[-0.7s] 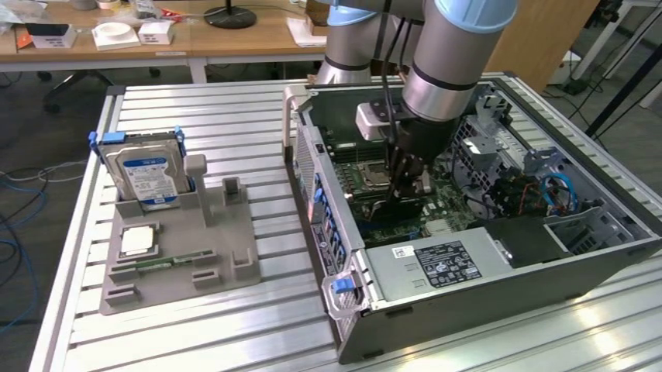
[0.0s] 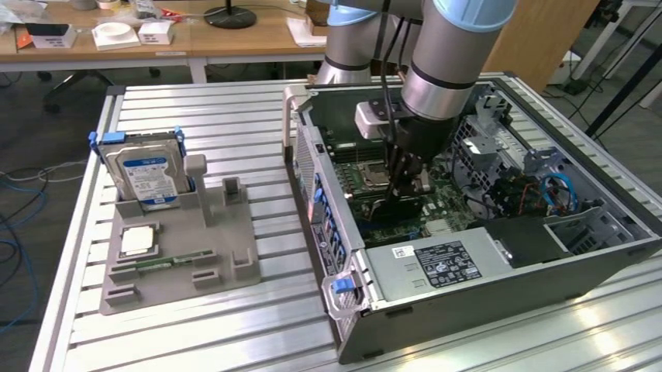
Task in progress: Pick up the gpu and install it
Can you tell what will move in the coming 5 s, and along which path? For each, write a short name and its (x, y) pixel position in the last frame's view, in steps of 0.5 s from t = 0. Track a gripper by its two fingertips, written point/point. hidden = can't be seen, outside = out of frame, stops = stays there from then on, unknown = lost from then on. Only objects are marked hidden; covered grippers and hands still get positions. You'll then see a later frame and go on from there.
gripper: (391, 200)/(391, 200) (390, 200)/(390, 201) (389, 200)/(389, 201) (388, 193)/(388, 193) (380, 189)/(380, 190) (367, 190)/(367, 190) (352, 191)/(352, 192) (343, 192)/(343, 192) stops

